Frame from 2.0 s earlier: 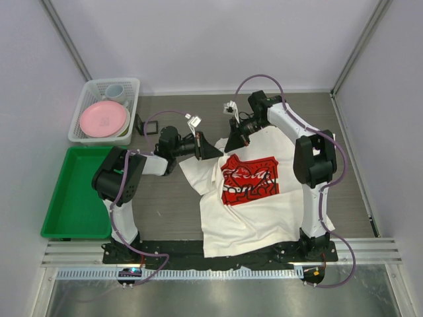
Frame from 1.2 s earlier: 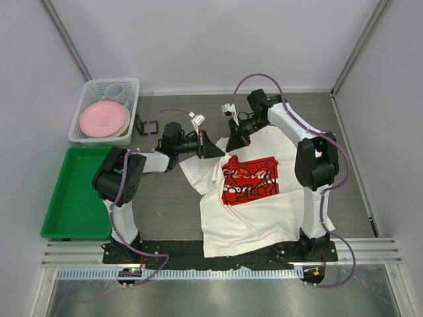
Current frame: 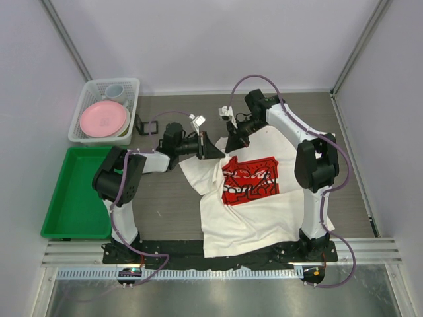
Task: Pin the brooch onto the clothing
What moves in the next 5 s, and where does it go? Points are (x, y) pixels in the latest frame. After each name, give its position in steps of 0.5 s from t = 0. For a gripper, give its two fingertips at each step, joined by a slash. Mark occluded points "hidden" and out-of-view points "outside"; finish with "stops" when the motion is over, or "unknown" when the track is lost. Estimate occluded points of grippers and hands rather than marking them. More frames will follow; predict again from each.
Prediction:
robot's left gripper: (224, 154)/(224, 154) (220, 150)/(221, 150) (218, 148)/(220, 148) (217, 148)/(219, 148) (216, 148)/(219, 148) (216, 149)/(219, 149) (214, 149)/(218, 149) (215, 148)/(217, 149) (216, 148)/(217, 149) stops

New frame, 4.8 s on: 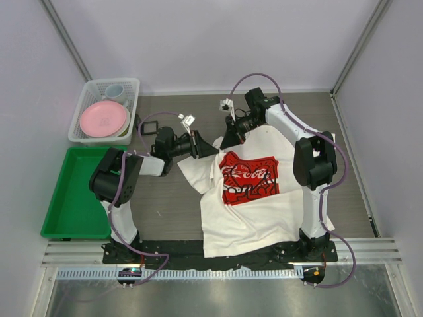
robot's left gripper: (217, 150)/(218, 150) (219, 153)/(220, 153) (220, 156)/(221, 156) (218, 155)/(220, 155) (215, 155)/(219, 158) (218, 157)/(222, 161) (218, 155)/(222, 157) (219, 154)/(220, 155) (220, 154)/(221, 154) stops

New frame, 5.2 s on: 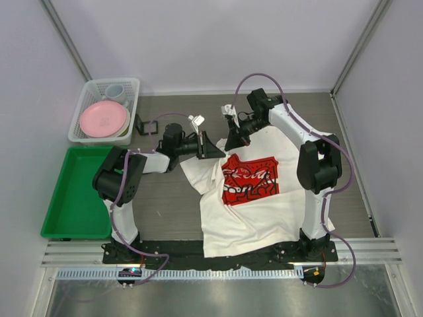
robot's left gripper: (224, 154)/(224, 154) (225, 153)/(226, 152) (224, 154)/(225, 153) (224, 153)/(225, 153) (224, 148)/(224, 148) (224, 147)/(224, 147) (224, 147)/(224, 147) (225, 147)/(225, 147) (225, 147)/(225, 147) (222, 145)/(224, 146) (190, 123)/(202, 131)
robot's right gripper: (225, 149)/(225, 149) (226, 148)/(226, 148) (223, 147)/(223, 147) (223, 147)/(223, 147) (224, 148)/(221, 141) (225, 147)/(222, 140) (229, 147)/(228, 141) (225, 147)/(226, 145) stops

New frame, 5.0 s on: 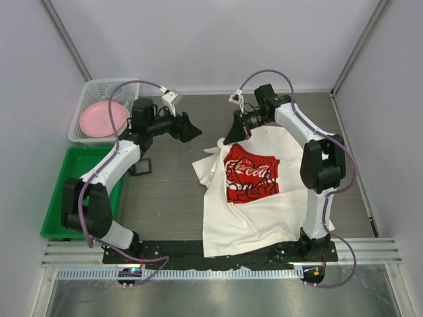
robot's left gripper: (190, 123)/(201, 131) (206, 141)/(209, 144) (216, 142)/(217, 145) stops

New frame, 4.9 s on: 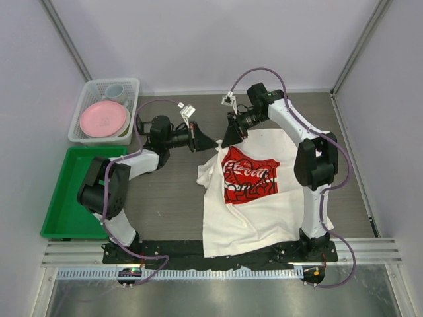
white Coca-Cola T-shirt: (257, 190) (256, 189) (256, 190) (255, 190) (255, 190) (253, 188) (249, 182) (249, 181) (249, 179) (249, 176) (250, 175)
round brooch: hidden hidden (239, 187) (238, 192) (238, 192) (233, 179) (221, 155) (217, 154) (215, 153) (210, 151) (211, 150)
robot's left gripper: (217, 144)/(218, 144) (214, 139)/(214, 139) (234, 177)/(235, 183) (208, 142)/(213, 148) (213, 159)/(219, 162) (216, 157)/(216, 157) (197, 119)/(198, 119) (172, 127)/(179, 129) (173, 156)/(178, 157) (161, 139)/(170, 141) (186, 131)/(195, 134)
robot's right gripper: (221, 147)/(222, 144) (230, 139)/(232, 135) (255, 135)/(260, 131) (259, 140)/(265, 135) (265, 141)/(270, 136) (271, 140)/(276, 137) (282, 128)/(289, 125) (282, 129)/(290, 126) (284, 136)/(290, 133) (293, 126)/(303, 122) (282, 132)/(290, 128)

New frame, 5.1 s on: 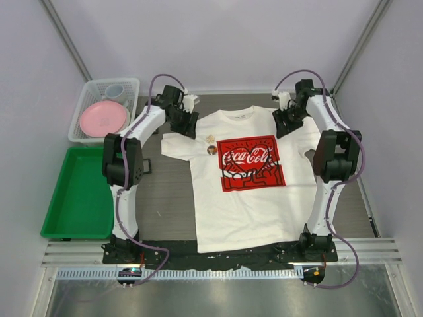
white Coca-Cola T-shirt: (250, 174) (250, 175) (250, 175) (250, 175) (250, 175) (250, 173) (249, 169) (249, 166) stops
round brooch: (211, 150) (212, 151) (212, 151) (212, 151) (212, 151) (212, 149) (212, 143) (212, 138) stops
robot's left gripper: (186, 135)/(195, 138) (178, 146)/(188, 148) (183, 120)/(192, 122) (182, 128)/(185, 128) (183, 127)/(190, 128) (187, 131)/(188, 131) (185, 120)/(186, 120) (183, 108)/(189, 111) (171, 117)/(176, 119) (175, 143)/(177, 144) (171, 149)/(180, 151)
robot's right gripper: (279, 138)/(286, 135) (282, 181)/(289, 178) (282, 135)/(289, 131) (289, 134)/(294, 132) (290, 130)/(296, 127) (290, 129)/(296, 127) (293, 122)/(299, 120) (295, 120)/(304, 115) (293, 118)/(302, 114) (291, 132)/(300, 129) (294, 129)/(304, 126)

